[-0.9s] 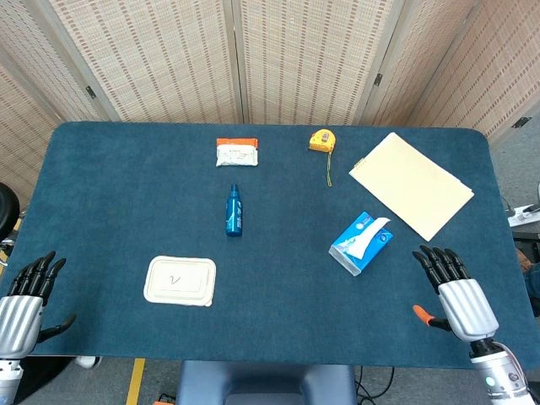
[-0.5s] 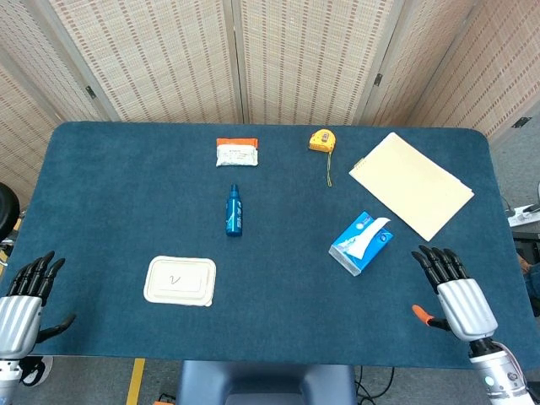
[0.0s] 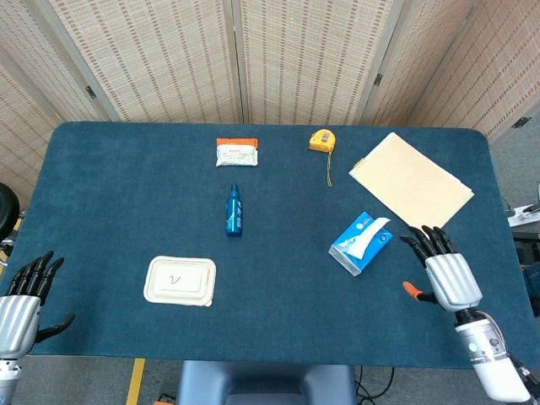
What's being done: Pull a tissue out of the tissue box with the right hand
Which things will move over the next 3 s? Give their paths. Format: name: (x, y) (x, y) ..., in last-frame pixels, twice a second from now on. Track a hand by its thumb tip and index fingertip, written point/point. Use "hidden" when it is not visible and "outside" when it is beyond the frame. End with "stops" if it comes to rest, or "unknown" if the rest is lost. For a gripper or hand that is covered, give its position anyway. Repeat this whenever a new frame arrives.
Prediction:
white tissue: (364, 239) (363, 241) (362, 243) (362, 244) (364, 243) (370, 279) (387, 311)
right robot hand: (404, 283)/(401, 237) (381, 261)/(376, 227) (372, 249)/(369, 232) (373, 245)/(371, 235) (377, 243)/(374, 231) (396, 282)/(392, 268) (415, 302)/(409, 279)

